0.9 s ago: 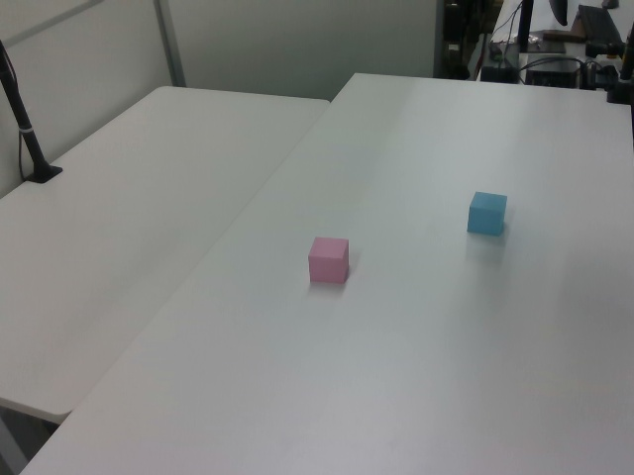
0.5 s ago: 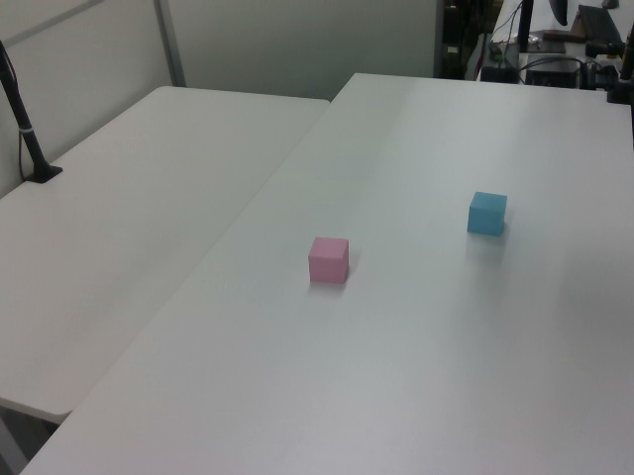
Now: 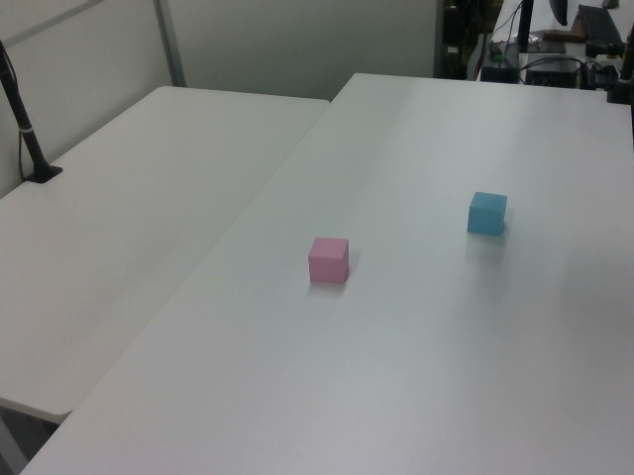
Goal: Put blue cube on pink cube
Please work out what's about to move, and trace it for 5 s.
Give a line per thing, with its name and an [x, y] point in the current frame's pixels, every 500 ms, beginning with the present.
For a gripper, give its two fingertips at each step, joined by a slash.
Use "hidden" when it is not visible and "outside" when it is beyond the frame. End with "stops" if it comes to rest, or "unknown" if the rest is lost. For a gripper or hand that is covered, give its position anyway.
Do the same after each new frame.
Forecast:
blue cube: [487, 214] [487, 214] [487, 214] [487, 214] [487, 214] [487, 214] [487, 214] [487, 214] [487, 214] [487, 213] [486, 190]
gripper: [471, 48]/[455, 67] [471, 48]/[455, 67] [470, 50]/[455, 69] [471, 50]/[455, 68] [474, 47]/[458, 65] [467, 60]/[454, 80] [469, 109]/[460, 131] [486, 153]/[480, 177] [492, 188]/[489, 214] [489, 201]/[487, 226] [489, 202]/[488, 219]

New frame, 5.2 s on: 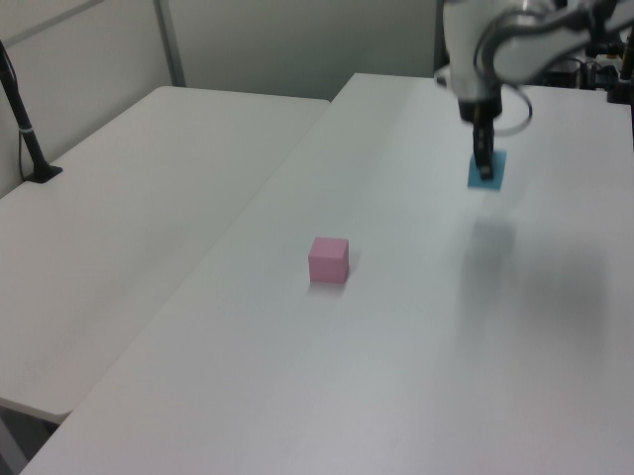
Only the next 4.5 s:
blue cube: [486, 169] [469, 115] [413, 137] [366, 168] [345, 203] [338, 226] [332, 233] stops
gripper: [489, 163]/[488, 178] [473, 111]/[471, 125] [412, 136]/[407, 151] [368, 158]/[358, 174] [348, 194]/[338, 210] [344, 218]/[334, 236] [346, 216]/[329, 244] [350, 186]/[332, 213] [437, 81]/[416, 100] [473, 72]/[455, 90]

